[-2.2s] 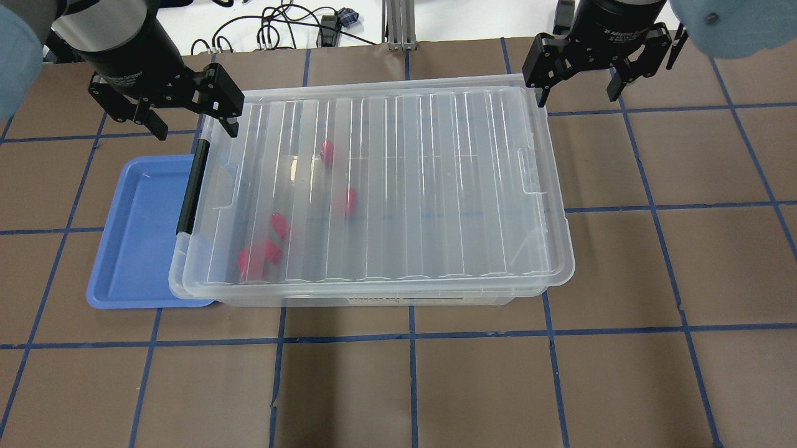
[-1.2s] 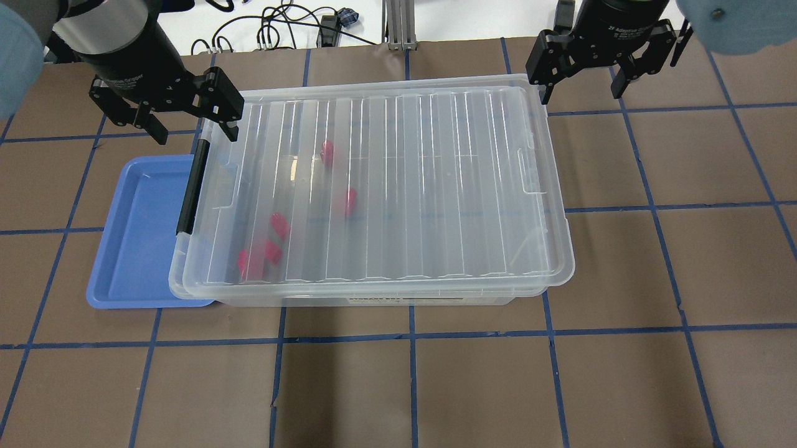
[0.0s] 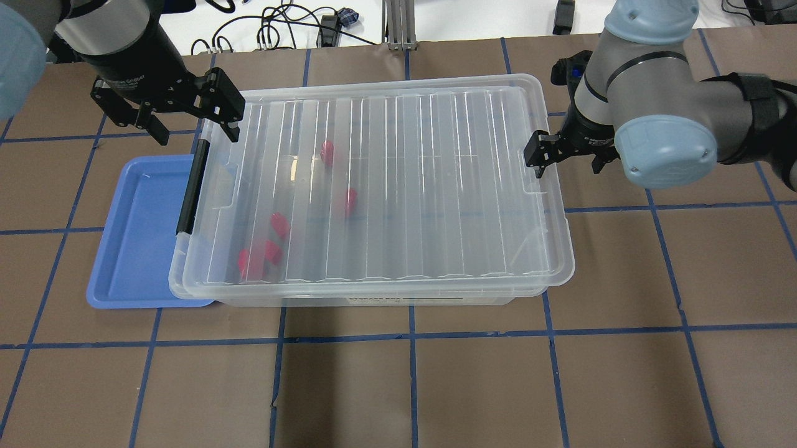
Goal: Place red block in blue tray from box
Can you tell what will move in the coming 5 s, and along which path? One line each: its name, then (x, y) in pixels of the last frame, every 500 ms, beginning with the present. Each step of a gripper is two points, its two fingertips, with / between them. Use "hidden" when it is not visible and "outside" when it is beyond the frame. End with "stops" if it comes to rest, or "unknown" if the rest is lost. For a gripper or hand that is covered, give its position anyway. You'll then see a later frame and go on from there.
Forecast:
clear plastic lid: (376, 182) (384, 182) (401, 181) (425, 179) (445, 179) (464, 178) (477, 179) (490, 179) (499, 179) stops
robot's left gripper: (169, 140)/(234, 136) (170, 141)/(235, 137) (171, 141)/(235, 138) (170, 142)/(235, 138) (171, 142)/(236, 138) (171, 142)/(235, 138) (171, 142)/(235, 138) (170, 142)/(235, 138) (171, 141)/(235, 138) (170, 142)/(235, 138) (186, 148)/(247, 145)
robot's right gripper: (541, 171)/(593, 168) (549, 171)/(601, 168) (577, 169)/(631, 166) (596, 166)/(652, 164) (610, 164)/(666, 163) (626, 163)/(683, 162) (642, 165)/(700, 164) (658, 164)/(718, 165) (668, 165)/(728, 166) (670, 161)/(731, 161) (628, 116)/(696, 115)

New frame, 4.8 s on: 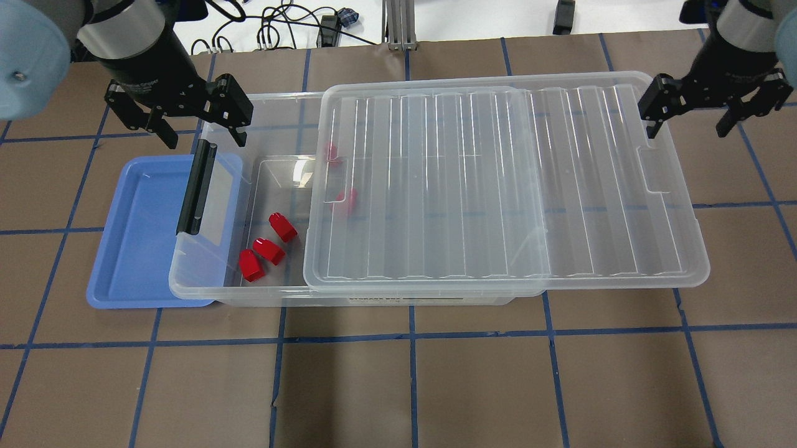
robot's left gripper: (178, 143)/(241, 141) (206, 163)/(262, 160) (232, 184)/(281, 182) (240, 191)/(287, 189) (242, 195)/(289, 193) (247, 204)/(292, 199) (252, 217)/(296, 207) (259, 229)/(302, 216) (269, 232)/(310, 217) (277, 234)/(304, 225) (276, 222)/(291, 216)
robot's right gripper: (652, 133)/(717, 132) (585, 100)/(658, 103) (555, 104)/(629, 111) (553, 101)/(624, 105) stops

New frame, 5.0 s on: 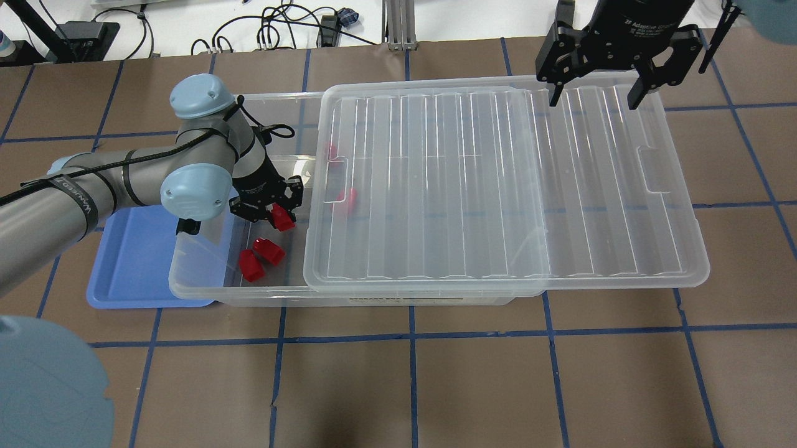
red block: (280, 217) (263, 180) (226, 152) (191, 157) (157, 178) (140, 197) (156, 214) (163, 221) stops
robot's left gripper: (277, 223)/(292, 218) (264, 188)/(280, 182) (234, 154)/(252, 149) (147, 151)/(166, 150) (117, 179)/(133, 179) (146, 215)/(161, 216) (135, 214)/(166, 215) (100, 173)/(146, 171) (145, 131)/(203, 126) (175, 143)/(239, 138) (179, 150)/(243, 145)
robot's right gripper: (556, 100)/(628, 104) (556, 100)/(628, 103) (555, 100)/(627, 103) (555, 99)/(627, 103) (556, 99)/(628, 103) (555, 100)/(627, 103) (555, 100)/(627, 104) (580, 95)/(652, 99) (666, 92)/(741, 92) (735, 119)/outside (746, 179)/outside

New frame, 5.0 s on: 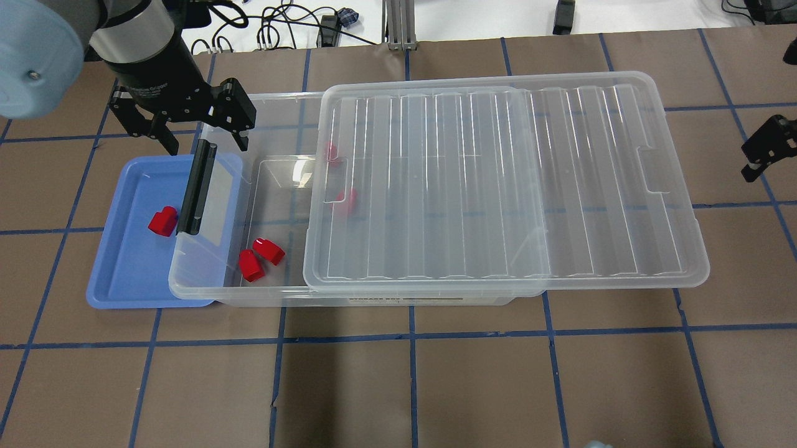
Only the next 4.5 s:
clear plastic lid: (501, 179) (501, 179) (501, 179) (497, 179) (450, 180) (411, 182) (388, 183) stops
robot's left gripper: (179, 150)/(243, 146) (173, 149)/(238, 144) (169, 151)/(234, 145) (162, 138)/(228, 133) (163, 137)/(229, 131) (163, 138)/(230, 132) stops
robot's right gripper: (748, 173)/outside (724, 199)/(782, 199) (700, 198)/(756, 199) (674, 197)/(730, 198) (635, 193)/(691, 194) (598, 193)/(652, 191) (576, 197)/(629, 191) (576, 182)/(631, 175) (573, 129)/(637, 122) (550, 124)/(620, 119)

